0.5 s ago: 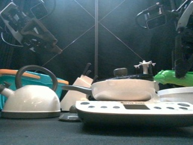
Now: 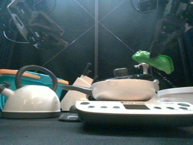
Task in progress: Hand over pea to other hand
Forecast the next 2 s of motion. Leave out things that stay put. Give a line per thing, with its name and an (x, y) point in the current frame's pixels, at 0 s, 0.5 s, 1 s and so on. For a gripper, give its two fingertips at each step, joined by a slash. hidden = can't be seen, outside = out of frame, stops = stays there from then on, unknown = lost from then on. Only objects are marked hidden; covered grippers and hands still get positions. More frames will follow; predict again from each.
green toy pea pod: (154, 61) (124, 58) (118, 57) (117, 58) (117, 59)
left gripper: (63, 32)/(68, 45) (93, 30)/(89, 51) (109, 41)/(100, 60) (114, 44)/(108, 63) (116, 47)/(109, 61)
right gripper: (152, 58)/(152, 54) (122, 55)/(123, 52) (115, 56)/(117, 52) (115, 57)/(116, 53) (114, 58)/(116, 54)

